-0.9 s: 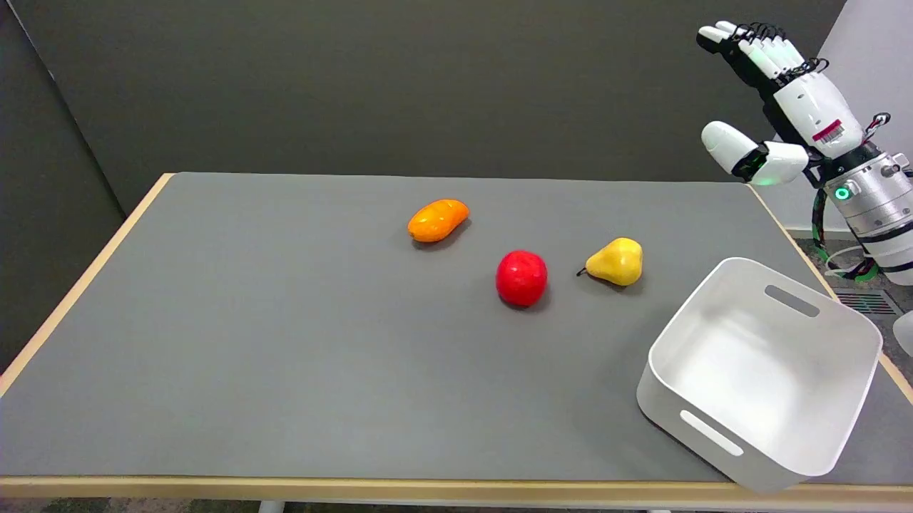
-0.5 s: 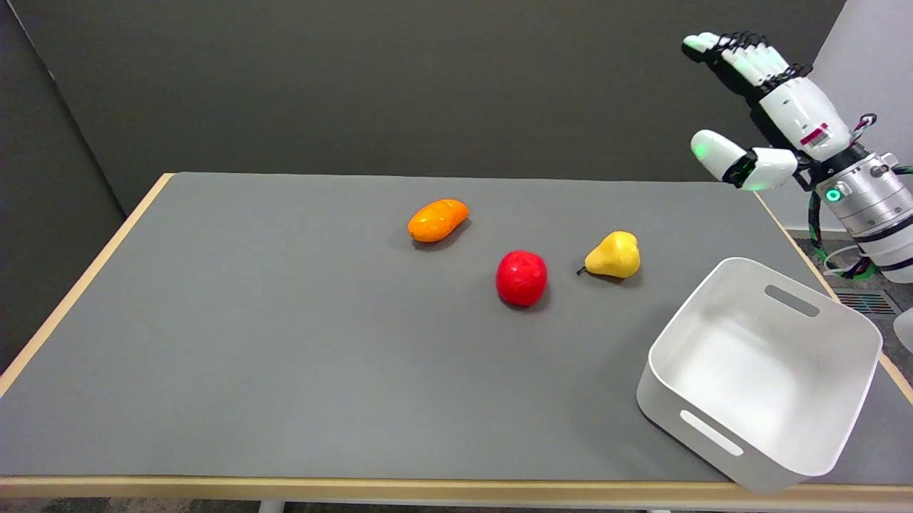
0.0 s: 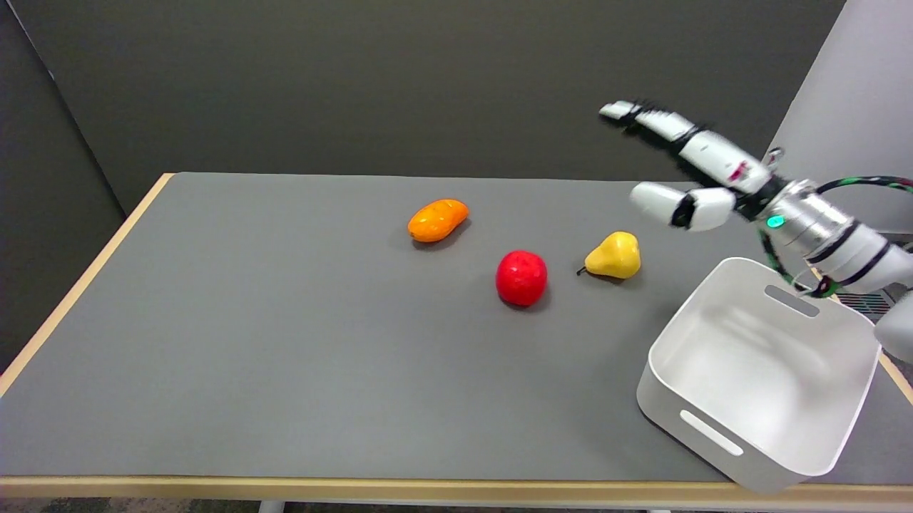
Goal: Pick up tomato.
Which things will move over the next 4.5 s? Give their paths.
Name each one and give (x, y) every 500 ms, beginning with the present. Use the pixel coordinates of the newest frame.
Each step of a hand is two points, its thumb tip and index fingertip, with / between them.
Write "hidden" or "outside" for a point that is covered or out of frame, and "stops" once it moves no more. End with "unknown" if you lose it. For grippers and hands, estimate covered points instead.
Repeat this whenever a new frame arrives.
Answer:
red tomato: (522, 278) (522, 278) (522, 278) (522, 278) (522, 278) (522, 278) (521, 281) (523, 286) (527, 294) (529, 298)
white five-fingered robot hand: (635, 192)/(602, 111) (548, 254)/(513, 181) (496, 287)/(463, 221) (491, 289)/(462, 227) (505, 292)/(479, 232) (511, 297)/(486, 238) (515, 297)/(484, 250) (512, 304)/(483, 262) (508, 321)/(500, 278) (508, 325)/(506, 278)

